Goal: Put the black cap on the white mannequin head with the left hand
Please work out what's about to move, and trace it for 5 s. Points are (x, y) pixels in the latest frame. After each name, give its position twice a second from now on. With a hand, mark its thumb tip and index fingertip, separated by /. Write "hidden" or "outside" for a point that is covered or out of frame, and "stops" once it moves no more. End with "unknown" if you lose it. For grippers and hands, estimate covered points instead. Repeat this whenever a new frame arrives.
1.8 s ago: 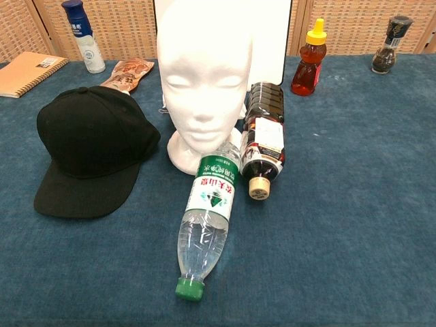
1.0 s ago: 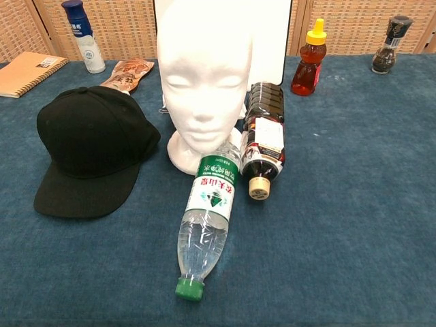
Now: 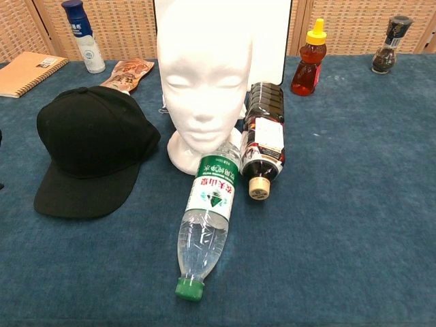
black baseball cap: (94, 149) (94, 149) (94, 149) (94, 149) (96, 147) (103, 126) (111, 106) (115, 97) (108, 95) (89, 70) (82, 20)
left robot hand: (3, 186)/(0, 168) (38, 209)/(26, 191) (60, 222)/(46, 204) (67, 223)/(54, 208) (71, 219)/(59, 204) (81, 186)/(72, 171) (89, 152)/(85, 135) (90, 134)/(91, 117) (77, 122)/(78, 106) (55, 63)/(52, 50) outside

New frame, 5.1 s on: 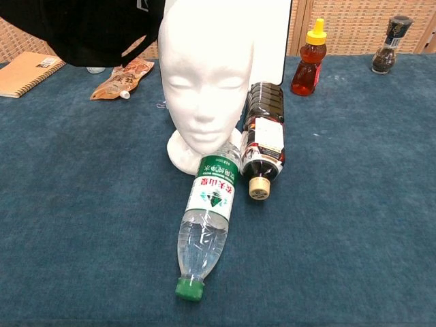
black baseball cap: (85, 8) (143, 0) (194, 0) (206, 0) (202, 3) (199, 12) (198, 26) (195, 40) (195, 50) stops
left robot hand: outside outside outside outside (157, 2)/(157, 0) (149, 17)/(147, 0) (145, 41)/(141, 16) (127, 77)/(156, 25) (99, 103)/(140, 29) (27, 47)/(60, 4) outside

